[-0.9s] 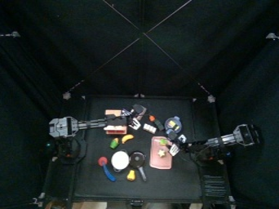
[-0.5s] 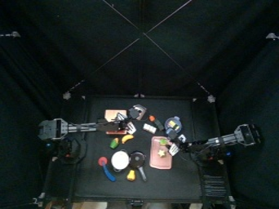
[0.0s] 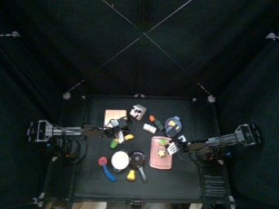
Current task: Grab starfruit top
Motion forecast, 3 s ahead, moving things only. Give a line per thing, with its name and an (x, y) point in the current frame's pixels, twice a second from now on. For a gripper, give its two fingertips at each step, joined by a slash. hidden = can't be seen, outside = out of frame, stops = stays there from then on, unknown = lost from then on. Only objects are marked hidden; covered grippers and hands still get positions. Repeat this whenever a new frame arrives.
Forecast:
robot's left gripper: (131, 128)/(133, 134) (129, 129)/(130, 136) (129, 134)/(128, 140) stops
robot's right gripper: (163, 147)/(169, 142) (164, 145)/(171, 141) (163, 144)/(171, 140) (161, 142)/(169, 139) (158, 143)/(166, 140) stops

